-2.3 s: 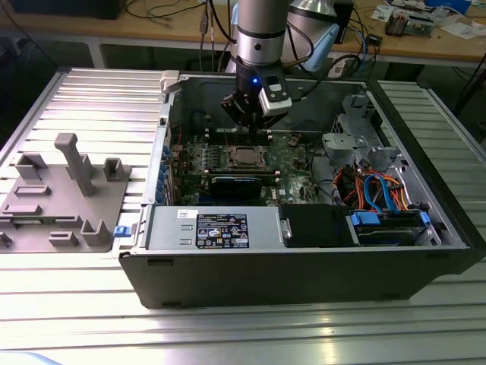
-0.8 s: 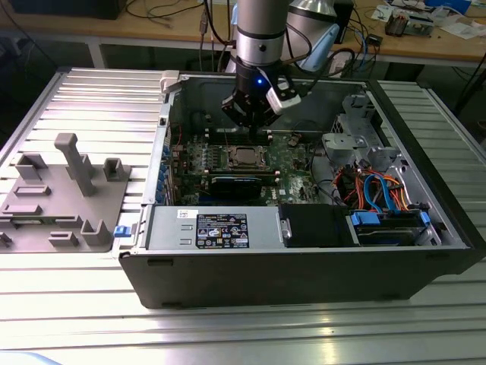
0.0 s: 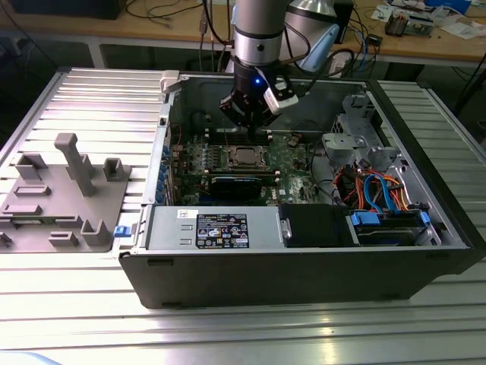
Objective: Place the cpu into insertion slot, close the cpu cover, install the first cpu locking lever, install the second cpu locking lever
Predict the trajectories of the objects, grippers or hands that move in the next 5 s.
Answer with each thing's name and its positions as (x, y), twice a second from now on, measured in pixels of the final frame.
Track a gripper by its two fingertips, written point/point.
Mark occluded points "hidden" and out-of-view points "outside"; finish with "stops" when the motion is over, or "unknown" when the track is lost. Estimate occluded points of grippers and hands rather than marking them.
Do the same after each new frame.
gripper: (251, 139)/(250, 139) (246, 139)/(246, 139) (244, 139)/(244, 139) (241, 139)/(240, 139) (234, 139)/(233, 139) (228, 139)/(228, 139) (228, 139)/(228, 139) (227, 139)/(227, 139) (221, 139)/(221, 139) (219, 135)/(219, 135) (217, 133)/(217, 133)

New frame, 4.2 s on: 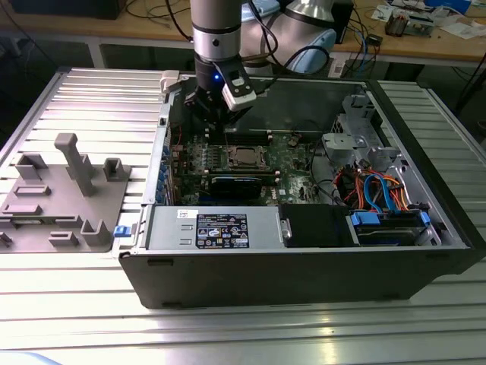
metal CPU locking lever: (226, 139) (226, 139) (226, 139) (226, 139) (226, 139) (226, 139) (227, 139) (228, 139) (229, 139) (238, 140) (243, 140)
gripper: (219, 137)/(219, 137) (218, 134)/(218, 134) (216, 133)/(216, 133) (216, 131)/(216, 131) (217, 129)/(216, 129) (219, 129)/(218, 129) (221, 129)/(221, 129) (224, 129)/(223, 129) (226, 129)/(226, 129) stops

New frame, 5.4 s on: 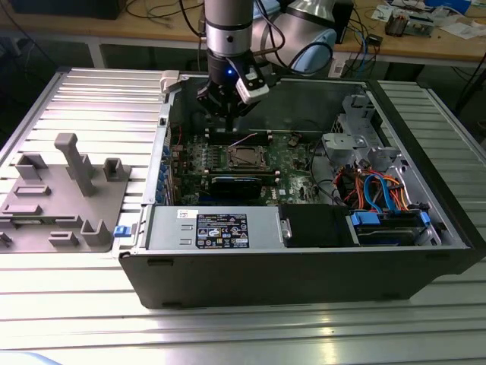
gripper: (229, 129)/(229, 129) (231, 130)/(231, 130) (233, 132)/(233, 132) (235, 133)/(235, 133) (237, 134)/(237, 134) (239, 135)/(238, 135) (240, 136)/(240, 136) stops

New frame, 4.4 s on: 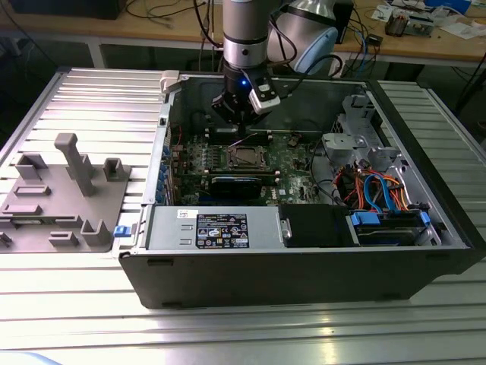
gripper: (241, 136)/(241, 136) (243, 135)/(243, 135) (245, 136)/(244, 136) (246, 136)/(246, 136) (247, 137)/(247, 137) (248, 137)/(248, 137) (249, 138)/(249, 138) (250, 138)/(249, 138) stops

